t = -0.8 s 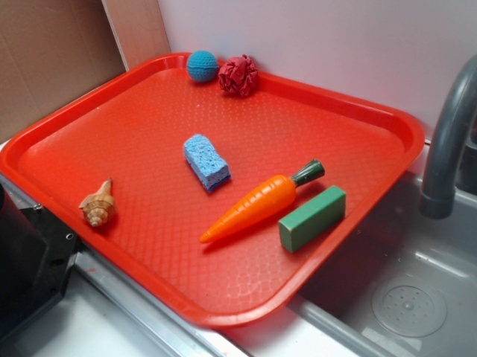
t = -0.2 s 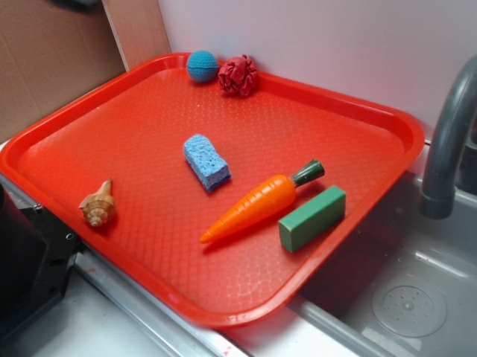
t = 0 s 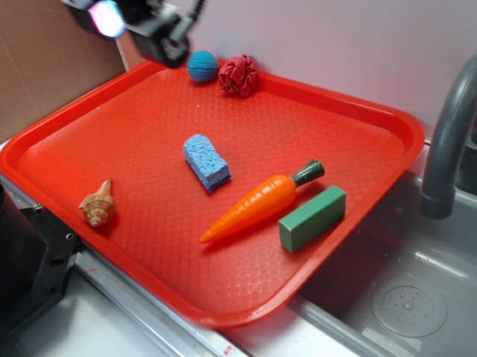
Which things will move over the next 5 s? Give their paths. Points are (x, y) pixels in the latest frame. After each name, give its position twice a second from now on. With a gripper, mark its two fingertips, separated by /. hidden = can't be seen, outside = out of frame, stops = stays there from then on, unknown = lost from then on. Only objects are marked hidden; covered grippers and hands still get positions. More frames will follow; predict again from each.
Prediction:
orange toy carrot: (262, 202) (262, 202) (262, 202) (262, 202) (262, 202) (262, 202) (259, 198) (256, 197) (252, 209) (195, 171) (116, 75)
blue sponge: (206, 163) (206, 163) (206, 163) (206, 163) (206, 163) (206, 163) (214, 155) (209, 152) (171, 162) stops
green rectangular block: (312, 219) (312, 219) (312, 219) (321, 220) (312, 222) (297, 224) (294, 224) (296, 223) (295, 223) (273, 220) (268, 219)
robot's right gripper: (129, 41)/(180, 60) (194, 90)/(240, 111) (215, 117)/(259, 144) (275, 187)/(308, 228) (226, 155)/(261, 192) (222, 142)/(260, 178) (242, 179)/(277, 211) (275, 184)/(309, 210) (272, 197)/(297, 220) (229, 162)/(254, 182) (143, 55)/(178, 67)

